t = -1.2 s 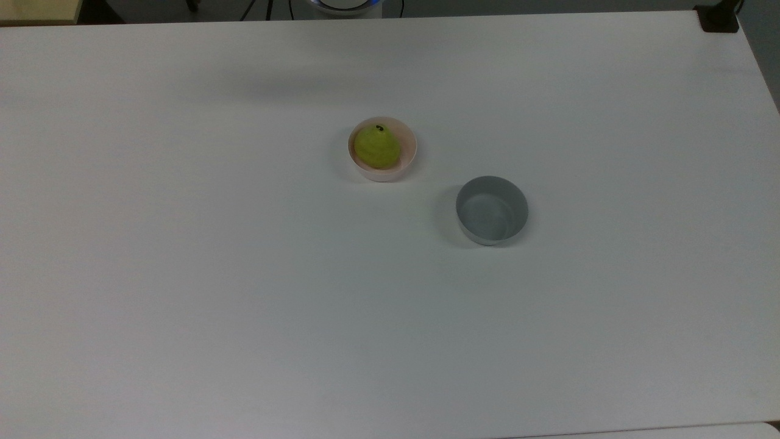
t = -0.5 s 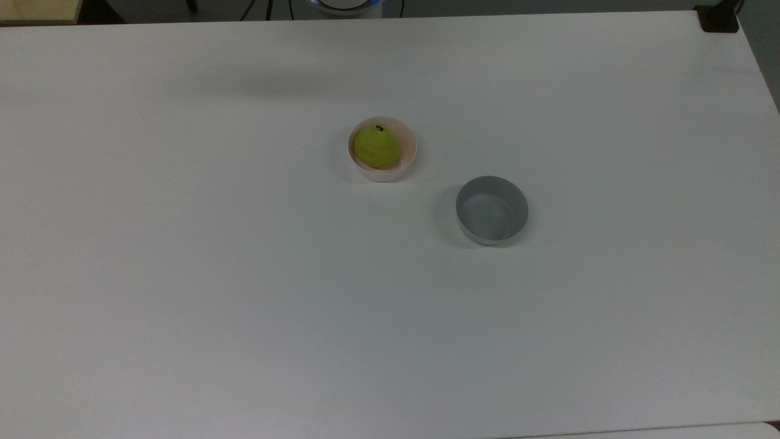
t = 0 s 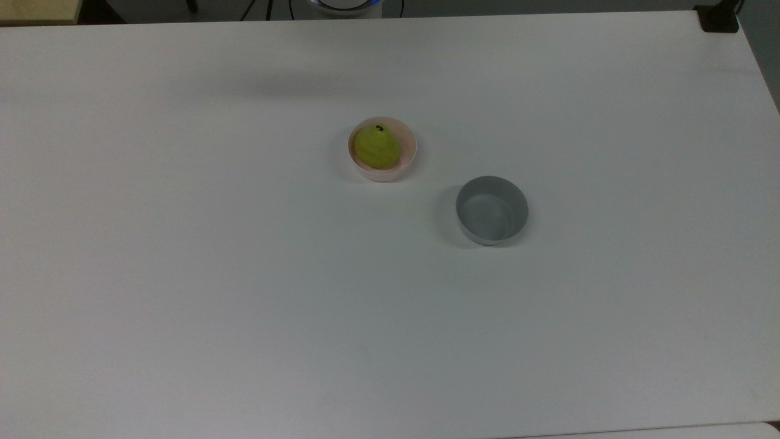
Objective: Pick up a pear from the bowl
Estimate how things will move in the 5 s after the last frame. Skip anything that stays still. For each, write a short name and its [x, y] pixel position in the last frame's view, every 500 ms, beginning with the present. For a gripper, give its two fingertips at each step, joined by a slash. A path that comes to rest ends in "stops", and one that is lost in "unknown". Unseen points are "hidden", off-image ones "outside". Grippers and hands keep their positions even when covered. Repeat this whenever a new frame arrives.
green pear: [378, 146] [378, 146] [378, 146] [378, 146] [378, 146] [378, 146] [378, 146] [377, 146] [375, 137] [373, 120] [344, 85]
robot gripper: outside [217, 26]/[292, 16] [350, 36]/[422, 13] [382, 80]/[446, 56] [376, 135]/[436, 113] [359, 150]/[418, 128] [355, 157]/[412, 135] [361, 157]/[405, 138] [362, 147]/[396, 131] [358, 130]/[394, 114] [325, 93]/[364, 80]

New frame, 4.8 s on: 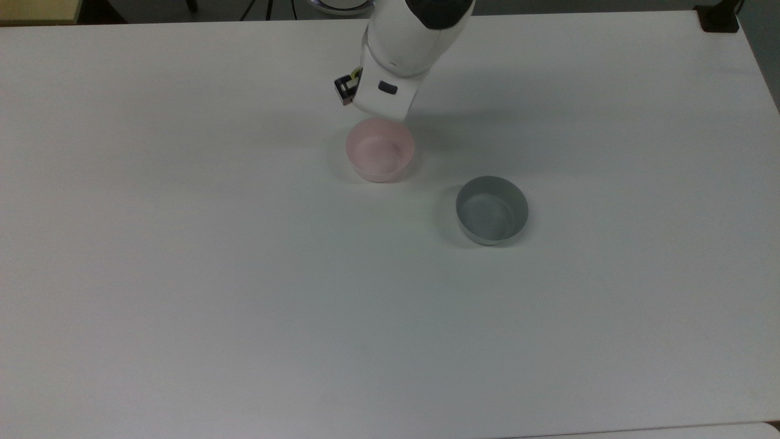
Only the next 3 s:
green pear: [368, 85] [298, 87] [235, 120] [241, 155] [244, 165] stops
robot gripper: [351, 96]/[389, 80] [277, 90]/[317, 81] [215, 121]/[256, 117] [220, 156]/[262, 151] [219, 163]/[265, 159] [198, 151]/[261, 153] [165, 92]/[239, 100]

